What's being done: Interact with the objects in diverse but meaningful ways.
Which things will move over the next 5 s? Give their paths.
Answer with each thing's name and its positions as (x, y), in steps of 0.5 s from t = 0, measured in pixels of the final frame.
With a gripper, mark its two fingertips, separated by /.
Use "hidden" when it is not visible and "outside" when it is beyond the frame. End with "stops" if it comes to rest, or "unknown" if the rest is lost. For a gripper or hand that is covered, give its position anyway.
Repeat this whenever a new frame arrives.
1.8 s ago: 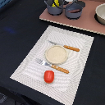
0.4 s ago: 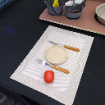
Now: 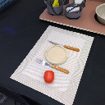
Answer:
gripper: (77, 3)/outside (80, 1)/outside outside outside (83, 4)/outside (80, 14)/(87, 7) (77, 19)/(91, 14) (76, 23)/(92, 21) (72, 33)/(90, 32) (65, 45)/(83, 46) (57, 55)/(74, 58)

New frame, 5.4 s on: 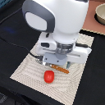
red tomato: (49, 77) (49, 77) (49, 77) (49, 77) (49, 77) (50, 77) (52, 77) (59, 68) (68, 51) (73, 33) (78, 19)
gripper: (51, 61)/(68, 64) (46, 65)/(63, 69) (44, 68)/(61, 73) (42, 70)/(59, 75) (41, 72)/(57, 77) (42, 74)/(55, 78) (45, 76)/(54, 78) (54, 69)/(65, 72) (61, 50)/(73, 53) (65, 32)/(79, 32) (71, 19)/(83, 16)

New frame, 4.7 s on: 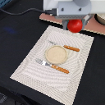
red tomato: (75, 25) (80, 15) (81, 8) (80, 3) (77, 0) (73, 0) (67, 1) (63, 2) (59, 2) (55, 3) (54, 1)
gripper: (67, 25)/(81, 24) (73, 16)/(83, 12) (79, 11)/(82, 5) (80, 5)/outside outside outside (71, 1)/outside (66, 3)/outside (63, 5)/(58, 1) (59, 5)/(54, 1) (56, 4)/outside

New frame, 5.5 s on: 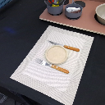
red tomato: (53, 0) hidden hidden hidden hidden hidden (53, 1) (52, 6) stops
yellow toy food: (56, 4) (56, 4) (56, 4) (56, 4) (56, 4) (56, 4) (56, 4) (58, 4) stops
gripper: (56, 0)/outside outside outside outside outside outside outside (57, 1)/outside (56, 1)/outside outside outside

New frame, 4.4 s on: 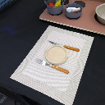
gripper: outside outside outside outside outside outside outside outside (63, 1)/outside (62, 4)/outside (61, 5)/outside

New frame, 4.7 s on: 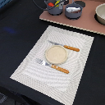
red tomato: (51, 6) (51, 6) (51, 6) (51, 6) (51, 6) (51, 6) (51, 6) (51, 6) (51, 6) (50, 7) (51, 7)
gripper: (61, 5)/outside (60, 5)/outside (58, 5)/outside (57, 7)/outside (57, 9)/(54, 2) (57, 10)/(54, 3) (56, 12)/(54, 4) (56, 14)/(54, 6) (55, 13)/(54, 8) (55, 11)/(55, 9) (55, 10)/(55, 9)

